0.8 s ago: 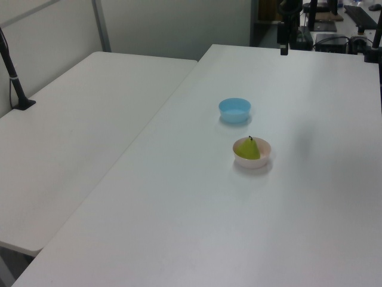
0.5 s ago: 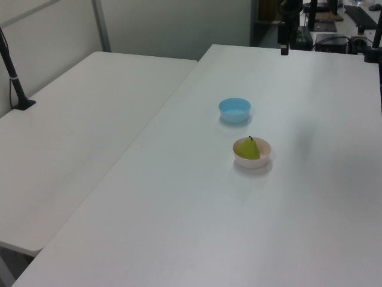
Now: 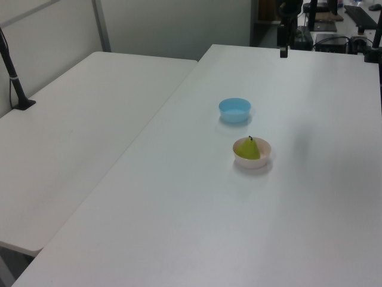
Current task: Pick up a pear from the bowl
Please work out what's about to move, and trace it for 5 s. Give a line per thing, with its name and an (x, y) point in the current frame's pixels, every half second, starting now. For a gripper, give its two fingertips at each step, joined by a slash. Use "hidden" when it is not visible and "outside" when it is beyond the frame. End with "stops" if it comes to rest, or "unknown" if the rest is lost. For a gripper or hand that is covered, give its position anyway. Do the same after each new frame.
green pear: (248, 151) (248, 151) (248, 151) (249, 151) (250, 150) (249, 140) (254, 109) (267, 86) (270, 88) (265, 109) (263, 116)
gripper: (292, 45)/(285, 57) (277, 69)/(274, 82) (259, 100)/(258, 115) (253, 135)/(253, 153) (251, 146)/(252, 162) (248, 138)/(249, 153) (257, 102)/(257, 116) (272, 78)/(269, 89) (274, 85)/(272, 96) (269, 104)/(267, 116) (265, 108)/(262, 122)

